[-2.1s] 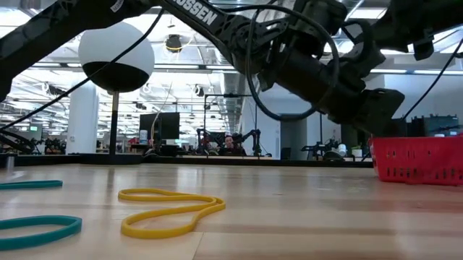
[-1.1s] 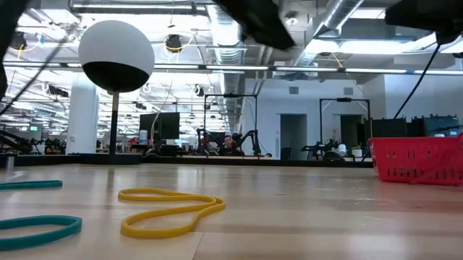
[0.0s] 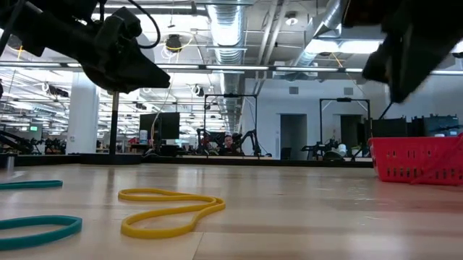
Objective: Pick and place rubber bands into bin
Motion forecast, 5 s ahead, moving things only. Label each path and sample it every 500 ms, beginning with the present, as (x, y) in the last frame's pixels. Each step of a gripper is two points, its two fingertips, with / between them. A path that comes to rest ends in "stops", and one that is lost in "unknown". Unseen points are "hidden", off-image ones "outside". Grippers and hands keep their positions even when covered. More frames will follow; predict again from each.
red rubber band: (444, 166) (444, 166) (444, 166) (447, 169) (447, 169) (447, 168) (447, 169) (448, 172) (431, 152) (404, 120) (406, 134)
robot's left gripper: (169, 84)/(169, 80) (170, 83)/(170, 79) (169, 85)/(169, 81) (168, 87)/(168, 83) (168, 87)/(168, 83) (167, 89)/(167, 86) (167, 89)/(167, 85) (167, 89)/(167, 86) stops
robot's right gripper: (404, 90)/(395, 99) (455, 138)/(443, 141) (460, 154)/(446, 152) outside/(450, 152) (455, 152)/(454, 152) outside outside outside/(462, 158) (442, 138)/(441, 138) (389, 84)/(389, 84) (426, 120)/(424, 118)

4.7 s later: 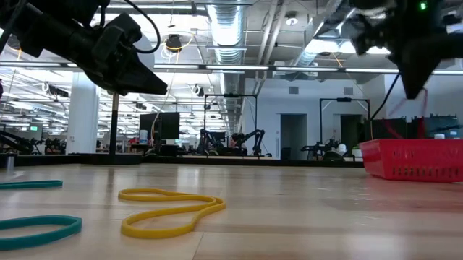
red rubber band: (407, 120) (405, 143) hidden hidden hidden hidden hidden hidden hidden hidden hidden
teal rubber band: (29, 185) (29, 185) (29, 185) (29, 185) (29, 185) (27, 184) (23, 183) (21, 181) (24, 179) (31, 176) (37, 174)
robot's left gripper: (166, 91)/(166, 88) (166, 92)/(166, 89) (146, 86)/(144, 83) (92, 113)/(77, 104) (56, 171)/(31, 164) (67, 206)/(46, 207) (40, 195)/(33, 195) (52, 180)/(32, 180) (73, 167)/(49, 167) (58, 179)/(34, 180) (51, 187)/(30, 191)
robot's right gripper: (411, 98)/(411, 98) (407, 125)/(403, 122) (312, 39)/(305, 44) (269, 50)/(264, 57) (226, 5)/(223, 16) (222, 15)/(220, 26) (222, 24)/(220, 36) (223, 27)/(221, 39) (220, 38)/(219, 49) (219, 45)/(219, 55) (218, 51)/(220, 59)

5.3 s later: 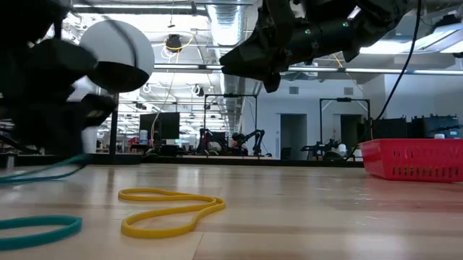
teal rubber band: (41, 172) (181, 130) (187, 129) (194, 128) (225, 128) (295, 129) (365, 130) (377, 139) (376, 144) stops
robot's left gripper: (77, 169)/(77, 169) (187, 87)/(187, 87) (194, 87)/(194, 87) (194, 87)/(194, 87) (193, 89)/(193, 90) (174, 100)/(177, 106) (155, 110)/(158, 117) (155, 111)/(159, 118) (163, 123)/(164, 128) (161, 122)/(152, 118) (97, 106)/(65, 95)
robot's right gripper: (221, 62)/(222, 69) (220, 77)/(223, 83) (184, 94)/(189, 98) (190, 105)/(192, 106) (194, 110)/(194, 110) (239, 111)/(239, 111) (363, 108)/(363, 108) (396, 137)/(399, 136) (365, 120)/(372, 121) (254, 61)/(257, 71) (206, 106)/(212, 113)

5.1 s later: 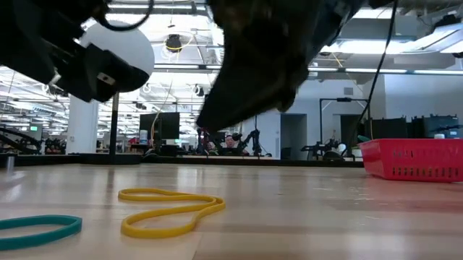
yellow rubber band: (171, 212) (171, 212) (171, 211) (215, 163) (319, 104) (403, 106) (405, 140) (409, 156) (412, 162) stops
robot's left gripper: (90, 99)/(55, 85) (87, 91)/(51, 79) (88, 94)/(54, 84) (89, 94)/(54, 85) (89, 94)/(54, 85) (89, 94)/(54, 85) (90, 93)/(56, 85) (91, 94)/(56, 85) (86, 94)/(50, 84) (47, 50)/outside (37, 157)/outside
robot's right gripper: (205, 121)/(212, 126) (176, 171)/(188, 172) (208, 201)/(216, 196) (216, 182)/(216, 181) (343, 52)/(343, 52) (397, 93)/(397, 93) (392, 131)/(392, 131) (400, 155)/(405, 151) (382, 114)/(389, 114) (321, 89)/(327, 96) (299, 87)/(306, 93)

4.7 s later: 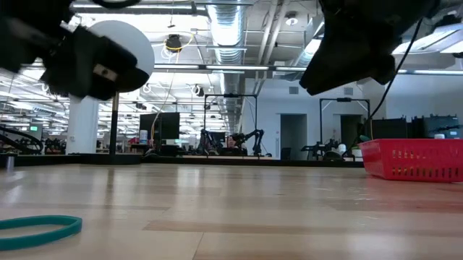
teal rubber band: (38, 231) (38, 231) (38, 231) (49, 217) (114, 139) (192, 70) (185, 107) (188, 107) (198, 109) (219, 113) (240, 117)
robot's left gripper: (79, 87)/(25, 67) (63, 166)/outside (101, 206)/(26, 213) (76, 240)/(38, 248) (179, 71)/(179, 71) (190, 31)/(190, 31) (184, 55)/(184, 55) (191, 59)/(191, 59) (201, 45)/(201, 45) (200, 48)/(200, 48) (189, 65)/(187, 64)
robot's right gripper: (303, 85)/(309, 92) (300, 87)/(306, 93) (300, 88)/(307, 94) (301, 89)/(308, 95) (294, 83)/(301, 90) (229, 84)/(235, 91) (195, 50)/(201, 60) (185, 54)/(191, 64) (186, 62)/(193, 70) (195, 77)/(195, 78) (210, 100)/(210, 100)

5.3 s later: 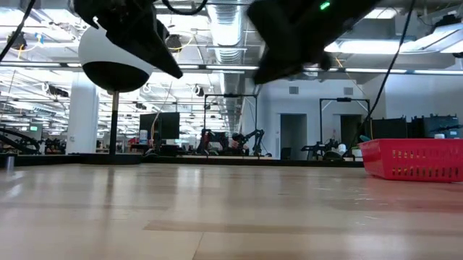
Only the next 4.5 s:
teal rubber band: (253, 119) (378, 117) (402, 139) hidden hidden hidden hidden hidden hidden hidden
robot's left gripper: (181, 76)/(178, 74) (177, 80)/(174, 79) (177, 80)/(174, 79) (156, 94)/(151, 93) (137, 8)/outside outside outside (108, 27)/(102, 17) (119, 29)/(114, 19) (122, 50)/(117, 41)
robot's right gripper: (251, 84)/(251, 84) (368, 83)/(368, 83) (394, 124)/(399, 122) (377, 118)/(387, 115) (360, 11)/(364, 23) outside outside outside/(409, 6) outside/(399, 6) (395, 18)/(381, 30)

